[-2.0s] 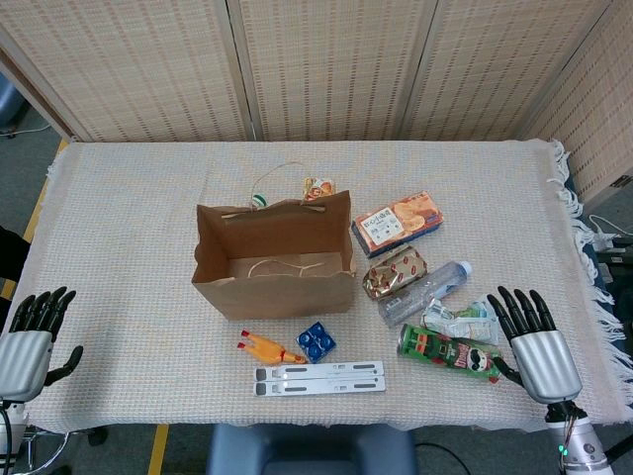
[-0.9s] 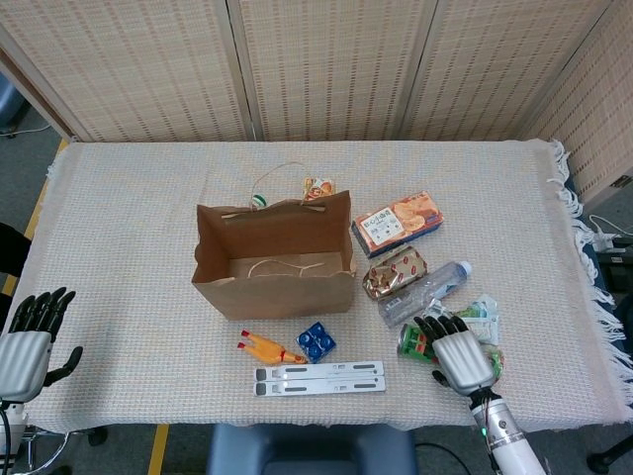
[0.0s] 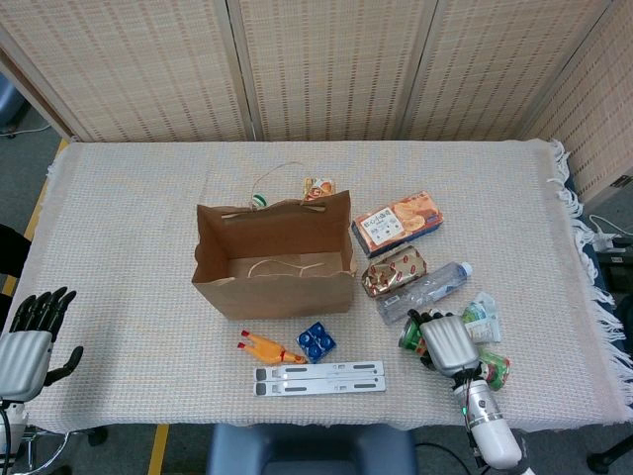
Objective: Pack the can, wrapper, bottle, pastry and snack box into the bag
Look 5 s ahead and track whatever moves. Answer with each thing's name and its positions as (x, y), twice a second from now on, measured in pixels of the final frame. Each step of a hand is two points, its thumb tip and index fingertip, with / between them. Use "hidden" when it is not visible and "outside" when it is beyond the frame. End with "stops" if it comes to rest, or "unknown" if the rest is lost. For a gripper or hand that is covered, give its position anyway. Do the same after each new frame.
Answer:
green chips can: (454, 353) (462, 308) (420, 230) (322, 207) (293, 218) (287, 233) (259, 259) (268, 249) stops
crumpled white-green wrapper: (463, 325) (463, 325) (463, 325) (463, 325) (463, 325) (463, 325) (463, 325) (463, 325) (463, 325) (459, 328) (460, 294)
right robot hand: (422, 358)/(409, 312) (424, 311)/(420, 256) (378, 245)/(372, 170) (286, 226)/(263, 151) (260, 232)/(236, 166) (255, 242)/(228, 175) (306, 246)/(284, 173) (449, 307)/(454, 236) (474, 344)/(464, 283) (461, 349)/(450, 304) (464, 318)/(457, 274)

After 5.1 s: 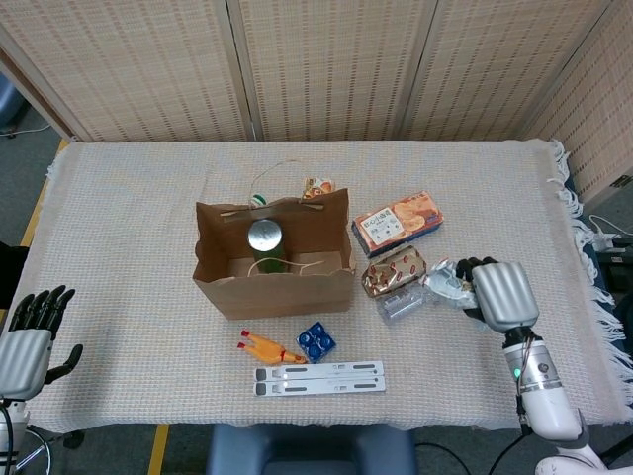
crumpled white-green wrapper: (461, 285) (378, 219) (288, 213) (277, 230) (314, 236) (308, 266) (304, 269) stops
clear plastic bottle: (422, 293) (422, 293) (422, 293) (422, 293) (422, 293) (422, 293) (422, 293) (422, 293) (421, 292) (425, 295) (447, 277)
right robot hand: (465, 310)/(459, 265) (389, 245)/(379, 193) (302, 240)/(285, 186) (285, 246)/(260, 171) (329, 236)/(317, 150) (358, 242)/(349, 162) (387, 273)/(370, 199) (456, 319)/(427, 260) (434, 327)/(409, 276) (428, 320)/(407, 279) (440, 296)/(427, 257)

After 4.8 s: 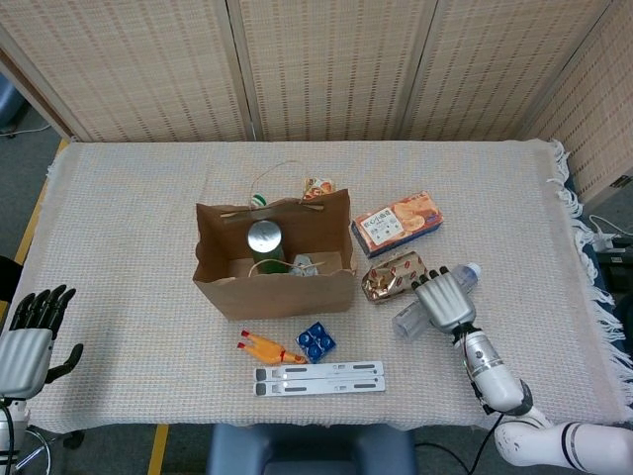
clear plastic bottle: (436, 302) (464, 239) (395, 192) (351, 185) (318, 203) (325, 238) stops
gold foil pastry pack: (395, 277) (395, 277) (395, 277) (395, 277) (395, 277) (395, 277) (395, 277) (395, 277) (394, 276) (393, 274) (392, 233)
right robot hand: (432, 322)/(413, 284) (451, 258)/(448, 218) (384, 221)/(379, 177) (351, 219)/(334, 176) (343, 220)/(287, 174) (375, 228)/(330, 170) (421, 282)/(389, 220) (422, 303)/(401, 252) (403, 297)/(389, 260) (401, 295)/(387, 261) (399, 255)/(389, 218)

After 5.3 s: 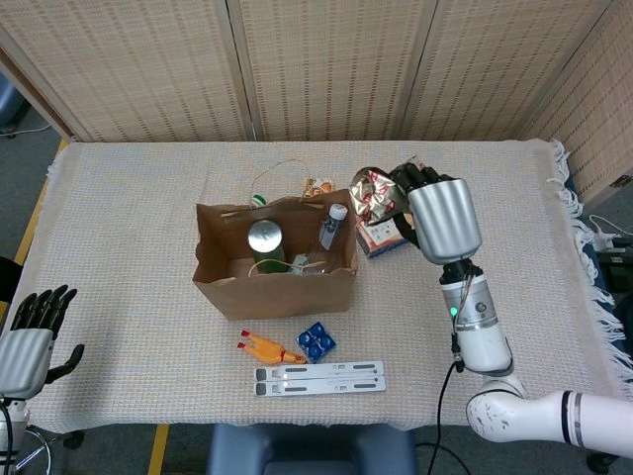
gold foil pastry pack: (392, 192) (283, 225) (279, 260) (281, 279) stops
orange snack box: (398, 224) (398, 224) (398, 224) (398, 224) (398, 224) (398, 224) (398, 224) (398, 227) (417, 215) (424, 176) (353, 165)
right robot hand: (396, 216)/(392, 175) (297, 251)/(287, 205) (320, 247)/(309, 187) (399, 252)/(387, 180) (438, 260)/(423, 195) (414, 258)/(393, 202) (390, 253)/(373, 206) (376, 253)/(360, 215) (390, 247)/(374, 205) (394, 223)/(373, 169) (341, 232)/(300, 174)

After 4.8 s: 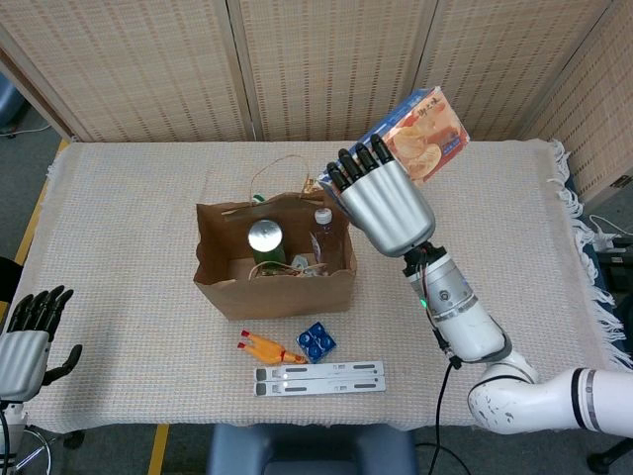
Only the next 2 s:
green chips can: (268, 249) hidden (268, 249) hidden (236, 264)
orange snack box: (395, 155) (309, 180) (294, 204) (283, 221) (294, 247)
right robot hand: (364, 216)/(330, 165) (320, 248)/(268, 188) (327, 247)/(260, 214) (326, 239)/(243, 216) (319, 232)/(236, 201)

